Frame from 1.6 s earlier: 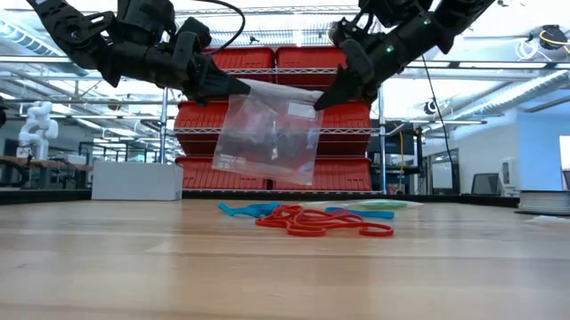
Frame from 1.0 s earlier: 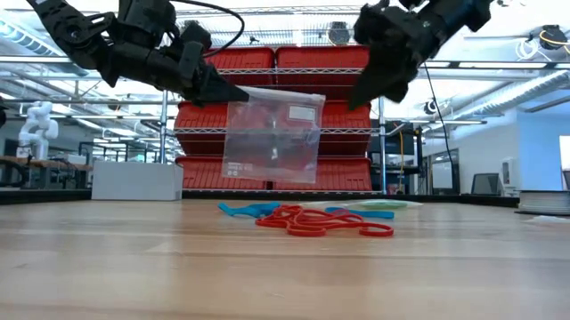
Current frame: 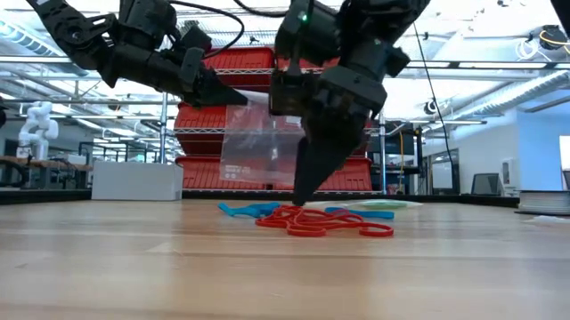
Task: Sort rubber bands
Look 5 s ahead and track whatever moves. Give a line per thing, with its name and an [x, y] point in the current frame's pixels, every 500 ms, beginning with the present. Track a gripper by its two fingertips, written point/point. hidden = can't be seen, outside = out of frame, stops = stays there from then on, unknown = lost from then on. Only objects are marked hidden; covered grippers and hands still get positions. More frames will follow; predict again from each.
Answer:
clear zip bag: [271, 138] [271, 137] [271, 137] [268, 143] [270, 143] [273, 137] [276, 132] stops
red rubber band: [333, 223] [324, 186] [315, 150] [297, 95] [290, 71] [288, 70] [282, 65] [281, 65] [284, 76] [284, 95] [290, 105]
robot's left gripper: [247, 101]/[247, 101] [247, 101]/[247, 101] [247, 100]/[247, 100] [246, 103]/[246, 103] [245, 106]/[245, 106] [249, 95]/[249, 95] stops
robot's right gripper: [302, 196]/[299, 202] [298, 202]/[298, 202] [305, 118]/[305, 118] [296, 37]/[296, 37] [281, 24]/[281, 24] [279, 24]/[279, 24] [275, 11]/[275, 11] [276, 8]/[276, 8] [279, 20]/[279, 20] [275, 47]/[275, 47] [284, 55]/[284, 55]

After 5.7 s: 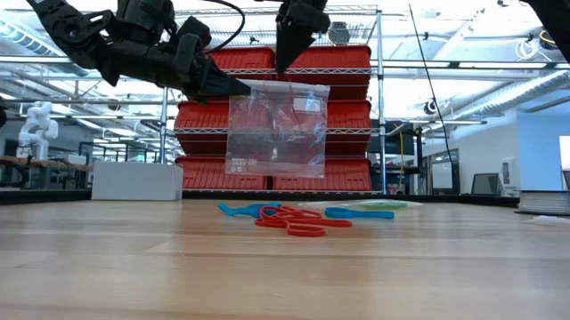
red rubber band: [284, 122] [282, 127] [280, 163] [278, 165] stops
red rubber band: [293, 222] [293, 222] [293, 222] [293, 222] [293, 222] [294, 223] [296, 218] [296, 184] [282, 110] [291, 84] [291, 120]
red rubber band: [305, 217] [305, 217] [305, 217] [305, 217] [305, 217] [307, 217] [311, 214] [314, 186] [286, 115] [303, 92] [298, 125]
blue rubber band: [359, 213] [359, 213] [359, 213] [359, 213] [359, 213] [359, 213] [361, 213] [370, 213] stops
robot's right gripper: [279, 71]/[279, 71] [282, 82]/[282, 82] [297, 55]/[296, 61] [326, 166]/[317, 171] [310, 193]/[303, 196] [312, 222]/[304, 221] [319, 220]/[319, 220] [314, 140]/[314, 140] [296, 49]/[296, 49] [309, 27]/[309, 27] [325, 18]/[325, 18]

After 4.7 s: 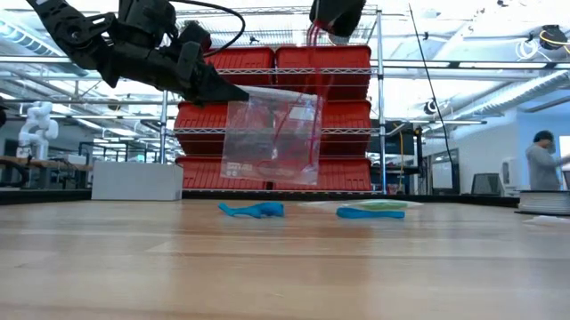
clear zip bag: [273, 134] [273, 134] [262, 136] [251, 138] [245, 140] [257, 141] [261, 140] [271, 135] [271, 136] stops
red rubber band: [276, 167] [276, 167] [260, 166] [245, 166] [236, 167] [254, 171] [255, 171] [273, 169] [273, 169] [273, 170] [277, 172]
red rubber band: [301, 85] [285, 143] [295, 168] [305, 192] [310, 207] [313, 206] [320, 145] [308, 49] [281, 36] [295, 40] [289, 39]
red rubber band: [314, 94] [288, 145] [300, 168] [313, 191] [321, 205] [323, 204] [322, 174] [317, 202] [328, 209] stops
robot's right gripper: [322, 24]/[322, 24] [311, 68]/[311, 68] [307, 128]/[307, 128] [308, 133]/[306, 139] [310, 212]/[311, 209] [330, 201]/[330, 201] [330, 97]/[330, 97] [330, 18]/[330, 18] outside outside outside

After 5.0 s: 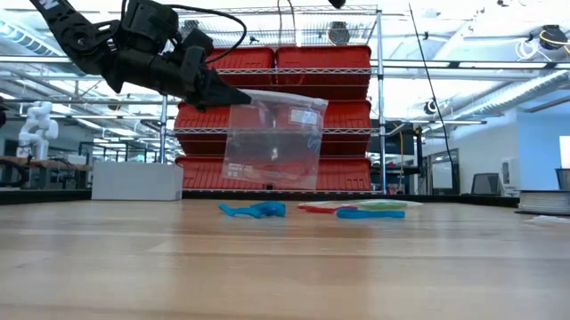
red rubber band: [289, 39] [285, 48] [284, 46] [285, 41] [286, 43] [285, 47] [281, 53] [283, 61] [284, 69] [283, 107] [279, 143]
robot's right gripper: outside [287, 1]/[287, 1] outside outside outside outside [280, 9]/[280, 9] [283, 11]/[283, 11] [283, 19]/[283, 19] [281, 71]/[281, 71] [286, 85]/[286, 86]

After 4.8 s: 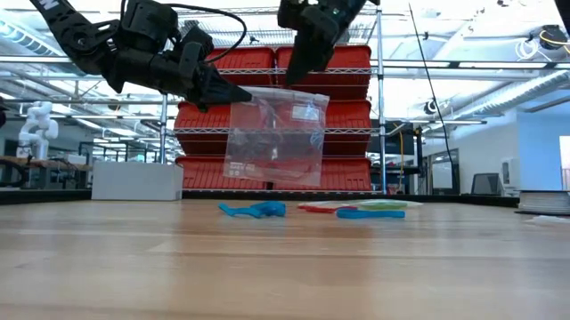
red rubber band: [282, 130] [275, 162] [272, 164] stops
red rubber band: [328, 209] [328, 209] [328, 209] [328, 209] [328, 208] [315, 188] [276, 113] [272, 77] [277, 68] [281, 61] [281, 61]
robot's right gripper: [285, 85]/[285, 85] [289, 78]/[291, 84] [321, 135]/[325, 146] [309, 176]/[319, 181] [313, 214]/[321, 214] [299, 181]/[299, 181] [269, 83]/[269, 83] [278, 53]/[278, 53] [279, 46]/[279, 46] [277, 24]/[277, 24] [276, 22]/[276, 22]

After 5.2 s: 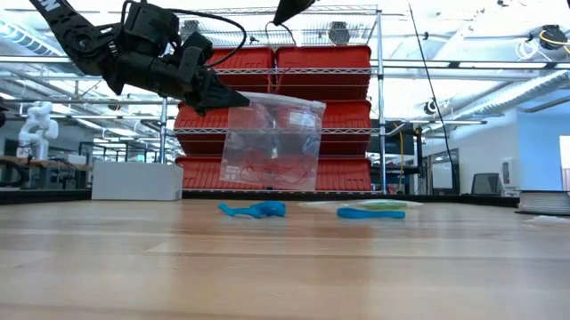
red rubber band: [281, 60] [282, 64] [280, 60] [280, 65] [280, 76] [281, 93] [279, 110] [276, 127] [276, 135] [275, 146] [275, 149]
robot's right gripper: [275, 22]/[275, 22] [278, 27]/[278, 27] [277, 22]/[277, 22] [279, 25]/[279, 25] [282, 43]/[282, 43] [279, 64]/[279, 64] [278, 95]/[278, 95] [279, 100]/[279, 100] [275, 97]/[275, 97] [274, 97]/[274, 97] [268, 91]/[268, 91]

